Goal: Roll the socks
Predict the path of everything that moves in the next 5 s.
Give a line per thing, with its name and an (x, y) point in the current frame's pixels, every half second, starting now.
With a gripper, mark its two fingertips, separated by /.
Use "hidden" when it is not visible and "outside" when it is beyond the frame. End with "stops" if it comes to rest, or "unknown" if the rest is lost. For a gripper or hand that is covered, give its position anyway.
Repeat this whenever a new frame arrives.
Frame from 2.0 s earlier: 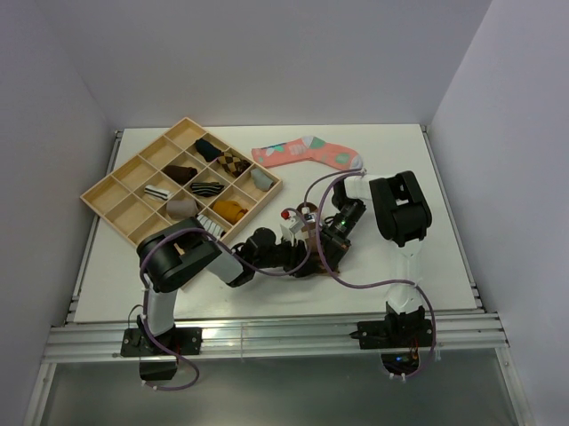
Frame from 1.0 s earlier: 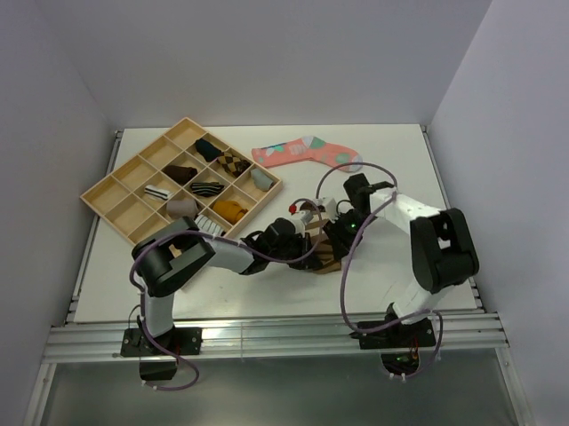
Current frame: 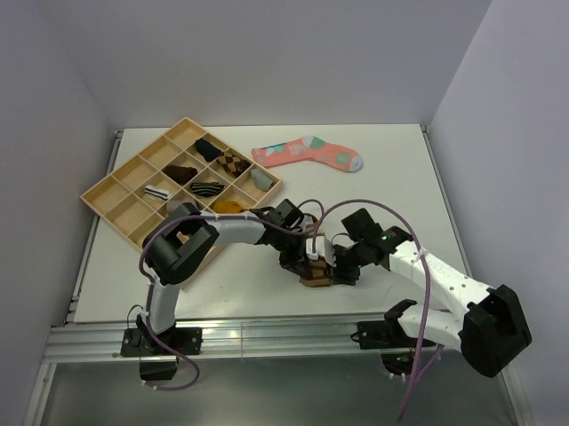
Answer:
brown striped sock: (316, 256) (316, 255) (316, 253) (319, 251) (324, 249) (330, 253) (332, 254) (333, 254) (334, 255) (326, 256) (319, 259)
robot's left gripper: (311, 278)/(311, 278) (312, 279)/(312, 279) (310, 277)/(312, 277) (305, 266)/(310, 263) (298, 250)/(303, 249) (321, 251)/(328, 256) (327, 263)/(332, 268) (329, 268)/(332, 271) (336, 268)/(336, 268) (324, 268)/(324, 268) (310, 277)/(310, 277)
robot's right gripper: (331, 283)/(331, 270) (324, 290)/(322, 276) (322, 281)/(322, 280) (330, 276)/(330, 275) (339, 271)/(339, 271) (342, 275)/(342, 275) (343, 274)/(343, 274) (343, 274)/(343, 274) (347, 270)/(350, 268) (348, 244)/(353, 238) (347, 245)/(351, 238)

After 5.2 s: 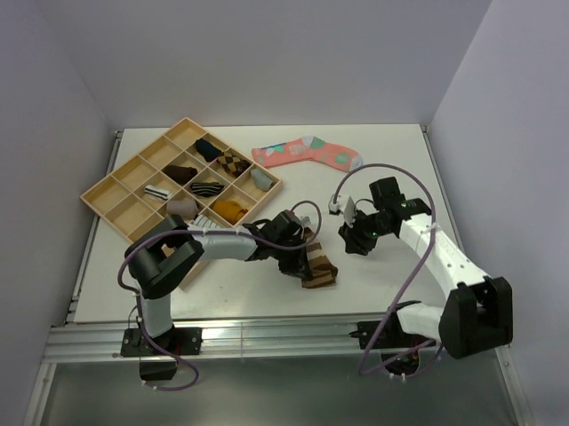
brown striped sock: (317, 261) (317, 262) (317, 262) (317, 261) (317, 259) (321, 255) (323, 254) (325, 256) (326, 255) (327, 255) (322, 260)
robot's left gripper: (311, 278)/(311, 278) (312, 279)/(312, 279) (312, 279)/(312, 279) (313, 279)/(313, 279) (310, 278)/(312, 276) (298, 265)/(301, 263) (305, 252)/(312, 255) (313, 258)/(320, 263) (318, 264)/(321, 266) (322, 265)/(323, 266) (316, 274)/(317, 274)
robot's right gripper: (346, 251)/(349, 242) (338, 281)/(336, 266) (330, 289)/(327, 273) (325, 288)/(323, 275) (324, 283)/(323, 278) (328, 270)/(328, 267) (328, 269)/(329, 268) (329, 270)/(329, 269) (329, 271)/(330, 270) (332, 263)/(335, 259) (338, 247)/(343, 239)

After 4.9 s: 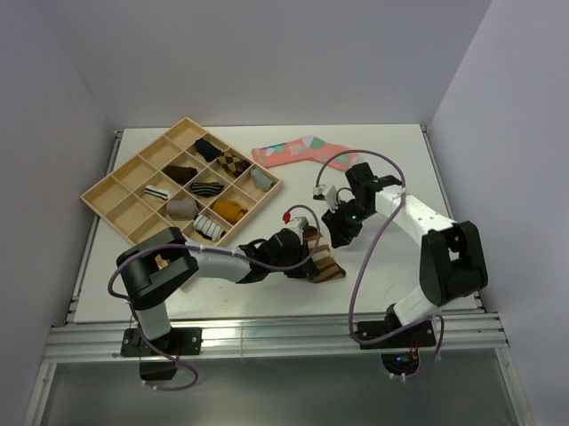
robot's left gripper: (316, 272)/(317, 272) (314, 280)/(316, 280) (315, 279)/(316, 279) (314, 278)/(316, 278) (313, 275)/(315, 274) (310, 271)/(311, 271) (298, 266)/(302, 265) (308, 254)/(315, 258) (320, 262)/(326, 269) (326, 266)/(328, 267) (329, 266)/(329, 266)
robot's right gripper: (333, 246)/(338, 239) (346, 256)/(350, 246) (342, 284)/(340, 269) (333, 285)/(330, 268) (330, 285)/(327, 270) (326, 276)/(326, 272) (332, 270)/(332, 268) (334, 269)/(334, 268) (334, 270)/(335, 269) (336, 270)/(337, 269) (336, 249)/(341, 243)

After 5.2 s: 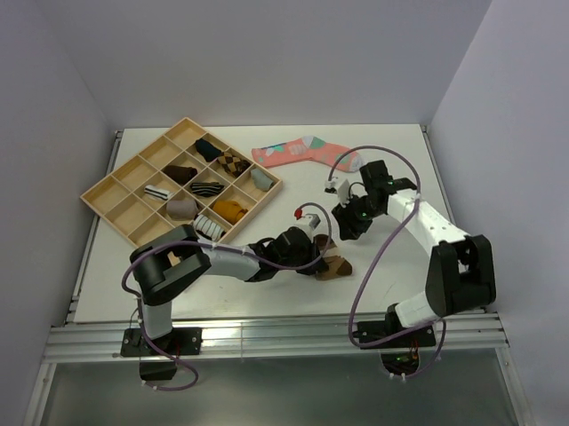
brown striped sock: (330, 261) (327, 262) (325, 261) (323, 261) (321, 261) (320, 262) (319, 264) (319, 265) (321, 267) stops
robot's left gripper: (326, 268)/(326, 268) (320, 269)/(320, 269) (319, 267)/(319, 267) (318, 266)/(318, 266) (316, 266)/(316, 266) (316, 267)/(316, 267) (299, 268)/(303, 267) (297, 269)/(304, 271) (305, 264)/(314, 270) (313, 266)/(321, 273) (322, 271)/(323, 271)
robot's right gripper: (341, 238)/(347, 230) (349, 255)/(352, 245) (341, 276)/(340, 260) (334, 279)/(332, 263) (329, 274)/(328, 261) (327, 268)/(326, 266) (327, 272)/(327, 270) stops

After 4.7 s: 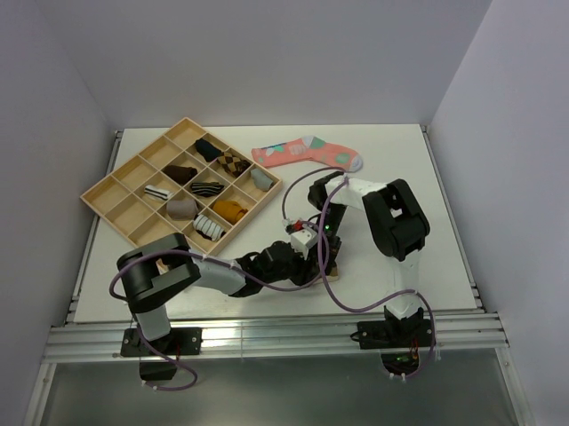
brown striped sock: (323, 267) (325, 268) (327, 267) (327, 265) (324, 265) (322, 265) (320, 263) (320, 262) (325, 261) (327, 260) (332, 259)
robot's left gripper: (315, 268)/(322, 274) (324, 271)/(324, 271) (325, 270)/(325, 270) (324, 267)/(324, 267) (322, 268)/(322, 268) (322, 267)/(322, 267) (305, 259)/(310, 258) (305, 250)/(312, 254) (312, 253)/(320, 259) (321, 257)/(322, 258) (327, 255)/(327, 255)
robot's right gripper: (326, 274)/(326, 272) (327, 267)/(329, 262) (343, 252)/(347, 243) (344, 270)/(344, 255) (335, 276)/(333, 260) (332, 274)/(331, 267) (328, 271)/(328, 266) (328, 267)/(329, 264) (330, 265)/(331, 263) (333, 266)/(334, 263) (336, 254)/(340, 247)

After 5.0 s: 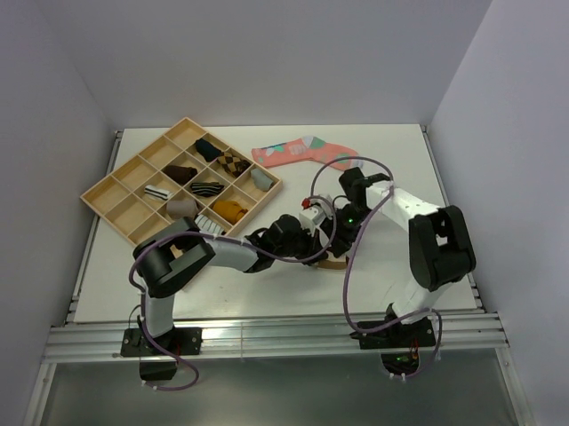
robot's left gripper: (327, 255)/(327, 255) (330, 255)/(330, 255) (330, 255)/(330, 255) (331, 257)/(331, 257) (332, 259)/(332, 259) (332, 259)/(332, 259) (329, 260)/(329, 260) (320, 256)/(323, 256) (291, 257)/(297, 252) (316, 266)/(324, 253) (323, 271)/(331, 257)
robot's right gripper: (335, 256)/(340, 249) (342, 248)/(348, 238) (351, 255)/(356, 242) (354, 265)/(356, 248) (346, 277)/(346, 257) (346, 275)/(347, 256) (346, 270)/(346, 265) (342, 266)/(343, 261) stops

